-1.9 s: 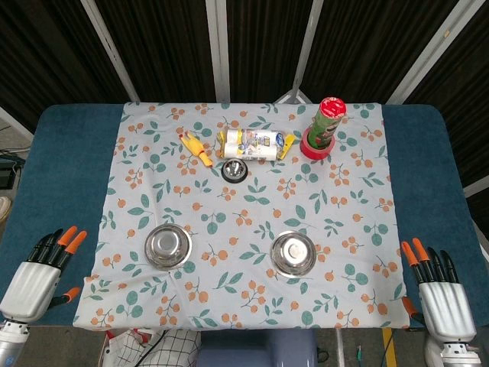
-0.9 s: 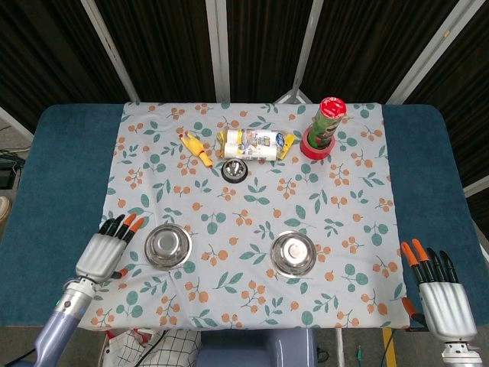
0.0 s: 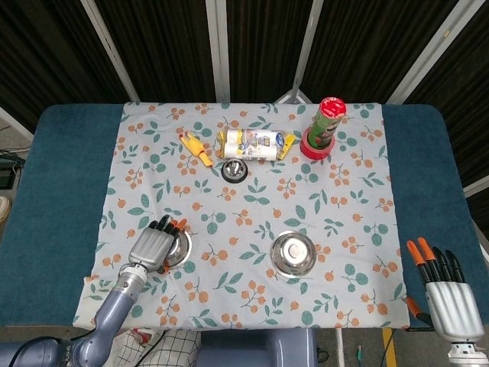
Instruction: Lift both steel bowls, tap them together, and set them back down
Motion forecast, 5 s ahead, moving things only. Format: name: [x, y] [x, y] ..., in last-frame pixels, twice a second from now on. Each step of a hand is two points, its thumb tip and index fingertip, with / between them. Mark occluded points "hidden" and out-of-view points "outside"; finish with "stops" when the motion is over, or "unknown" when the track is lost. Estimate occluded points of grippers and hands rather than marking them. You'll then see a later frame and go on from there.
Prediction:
steel bowl: [168, 246] [169, 242] [159, 235] [133, 225] [115, 219] [109, 216] [108, 216] [110, 216] [124, 210] [145, 201] [174, 206]
steel bowl: [293, 254] [293, 254] [293, 254] [293, 254] [289, 254] [284, 251] [288, 247] [289, 242] [281, 227] [294, 208] [281, 203]
left robot hand: [165, 269]/[186, 221] [167, 265]/[184, 221] [158, 258]/[173, 215] [132, 250]/[147, 203] [117, 245]/[129, 197] [112, 239]/[124, 193] [112, 239]/[123, 193] [114, 239]/[125, 193] [125, 235]/[137, 188] [148, 228]/[153, 181] [176, 234]/[182, 188]
right robot hand: [407, 298]/[409, 242] [403, 298]/[403, 242] [380, 295]/[375, 241] [328, 290]/[313, 241] [292, 284]/[273, 239] [286, 275]/[266, 232] [288, 269]/[270, 228] [290, 265]/[274, 223] [279, 251]/[269, 204] [287, 226]/[287, 182] [275, 215]/[276, 178]

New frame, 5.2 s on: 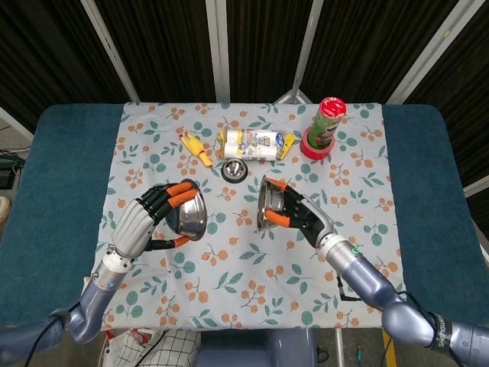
steel bowl: [187, 210] [208, 219] [213, 224] [212, 224] [215, 224] [212, 223] [215, 229] [205, 229] [195, 232] [189, 240] [183, 243]
steel bowl: [270, 203] [251, 214] [249, 216] [250, 216] [246, 218] [233, 219] [250, 213] [276, 207] [301, 219] [312, 241] [307, 252]
left robot hand: [188, 239]/[196, 193] [203, 247]/[218, 206] [206, 252]/[224, 213] [206, 252]/[224, 214] [207, 252]/[227, 216] [208, 248]/[225, 214] [207, 255]/[230, 221] [199, 255]/[221, 219] [188, 256]/[213, 220] [182, 262]/[208, 227] [177, 264]/[202, 227]
right robot hand: [266, 213]/[267, 180] [245, 225]/[246, 190] [241, 227]/[243, 192] [243, 226]/[245, 191] [239, 227]/[241, 192] [226, 232]/[228, 193] [245, 223]/[248, 188] [269, 219]/[273, 180] [296, 239]/[292, 195] [314, 265]/[296, 224] [311, 276]/[289, 234]

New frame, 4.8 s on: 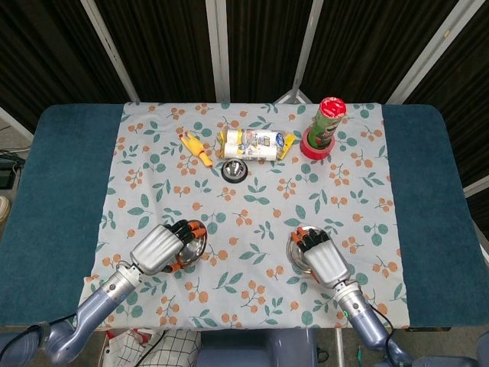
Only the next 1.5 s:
steel bowl: [186, 244] [178, 242] [189, 246] [193, 253]
steel bowl: [309, 249] [303, 255] [296, 267] [297, 267]
left robot hand: [180, 265]/[206, 231] [174, 263]/[197, 222] [173, 265]/[196, 217] [186, 265]/[197, 210]
right robot hand: [313, 274]/[292, 234] [308, 279]/[283, 235] [291, 287]/[280, 240] [287, 284]/[280, 232]

